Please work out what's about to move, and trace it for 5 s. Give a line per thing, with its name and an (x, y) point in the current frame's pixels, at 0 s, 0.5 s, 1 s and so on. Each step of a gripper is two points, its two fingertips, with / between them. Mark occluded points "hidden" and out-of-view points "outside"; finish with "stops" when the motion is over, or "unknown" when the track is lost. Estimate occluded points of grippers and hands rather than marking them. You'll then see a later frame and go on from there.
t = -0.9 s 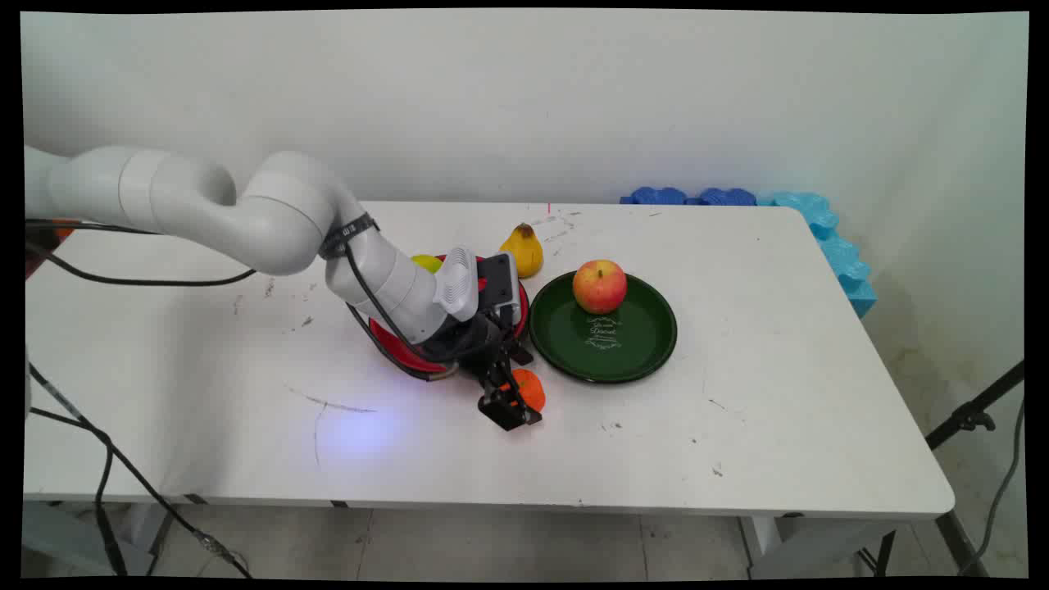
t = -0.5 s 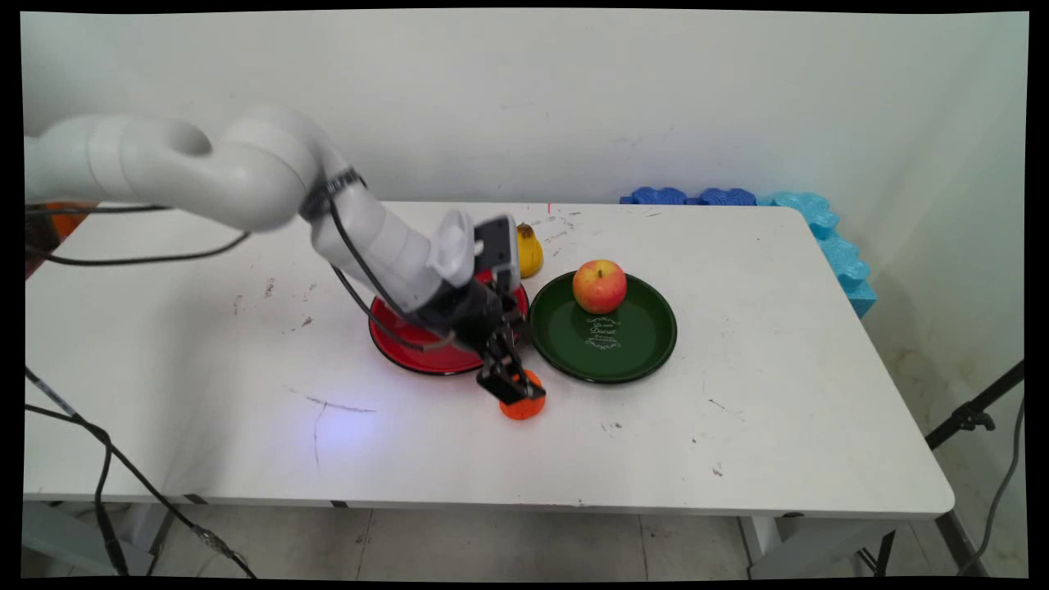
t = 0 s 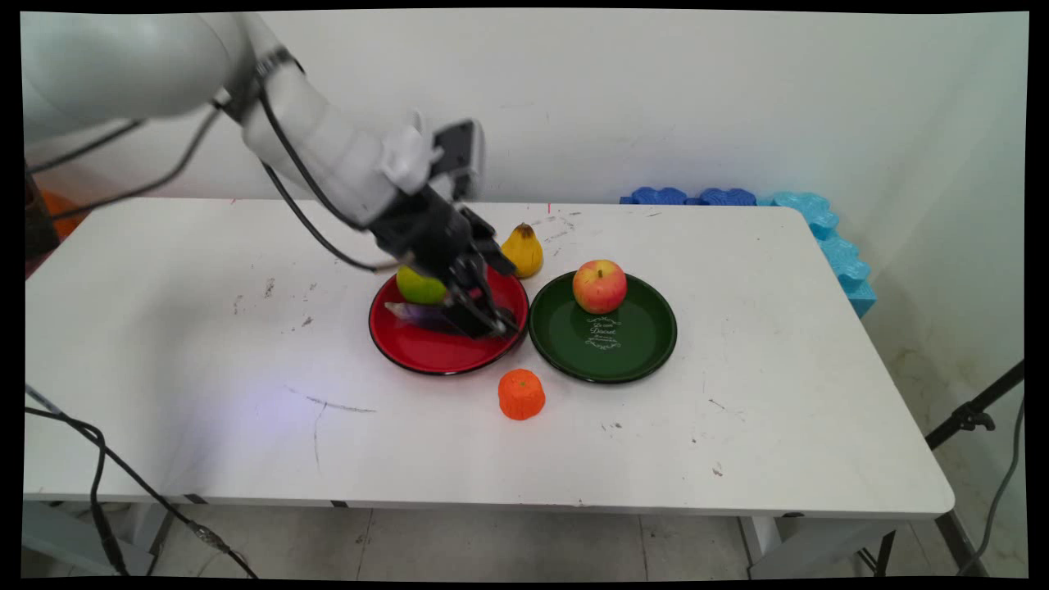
purple eggplant: (452, 320) (452, 320) (452, 320) (452, 320) (453, 319) (456, 317) (462, 310) (482, 276) (506, 293) (517, 355) (523, 403)
black robot gripper: (505, 329)/(511, 269) (449, 294)/(458, 235) (436, 309)/(450, 257) (442, 327)/(458, 278) (457, 335)/(470, 293) (468, 328)/(475, 299) (479, 316)/(483, 300) (497, 276)/(504, 260) (526, 292)/(531, 272) (538, 358)/(543, 337) (543, 413)/(549, 392)

